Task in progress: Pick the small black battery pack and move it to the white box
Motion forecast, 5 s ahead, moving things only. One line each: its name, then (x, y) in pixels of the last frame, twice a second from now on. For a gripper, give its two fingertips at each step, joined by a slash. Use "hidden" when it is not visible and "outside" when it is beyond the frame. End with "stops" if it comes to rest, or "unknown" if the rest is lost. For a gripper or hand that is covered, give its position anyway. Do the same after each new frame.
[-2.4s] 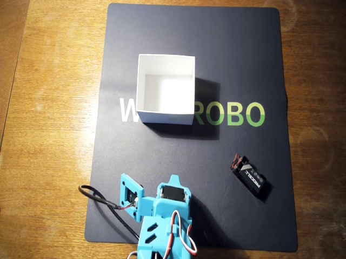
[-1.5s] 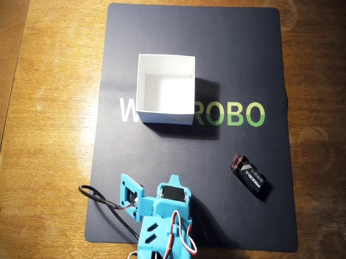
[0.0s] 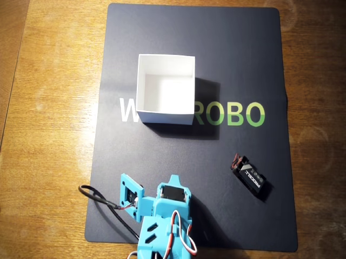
blue robot gripper: (175, 175)/(175, 179) (175, 175)/(175, 179) (175, 175)/(175, 179) (174, 175)/(174, 178) (174, 174)/(174, 178) (173, 146)/(173, 150) (211, 138)/(209, 142) (250, 151)/(247, 154) (269, 145)/(254, 166) (266, 146)/(247, 172) (263, 151)/(243, 177)

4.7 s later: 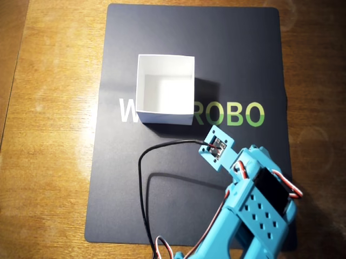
small black battery pack: hidden hidden (249, 174) (249, 174) (249, 174) (249, 174) (249, 174) (249, 174) (249, 174) (248, 175) (247, 166)
blue robot gripper: (264, 148)/(244, 174) (262, 153)/(243, 179) (260, 159)/(241, 184) (264, 160)/(248, 186) (259, 159)/(242, 184) (258, 160)/(241, 184) (257, 162)/(242, 183) (256, 164)/(243, 182) (254, 169)/(243, 182) (253, 169)/(243, 182) (251, 160)/(242, 173)

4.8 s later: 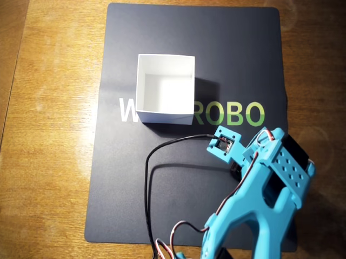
small black battery pack: (248, 175) (245, 153) hidden (164, 13) (163, 44) hidden hidden hidden hidden hidden hidden
blue robot gripper: (253, 169)/(243, 182) (249, 146)/(241, 161) (217, 47)/(215, 64) (157, 2)/(167, 22) (159, 36)/(167, 53) (165, 57)/(163, 75) (165, 66)/(163, 83) (166, 68)/(164, 85) (166, 66)/(164, 85) (166, 61)/(164, 85) (167, 47)/(164, 79)

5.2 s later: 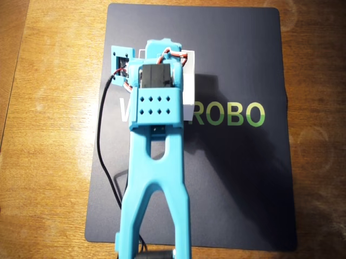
blue robot gripper: (167, 39)/(164, 76) (170, 53)/(166, 92) (172, 104)/(171, 137) (171, 152)/(174, 177) (170, 161)/(172, 180) (169, 170)/(170, 183) (175, 178)/(175, 183) stops

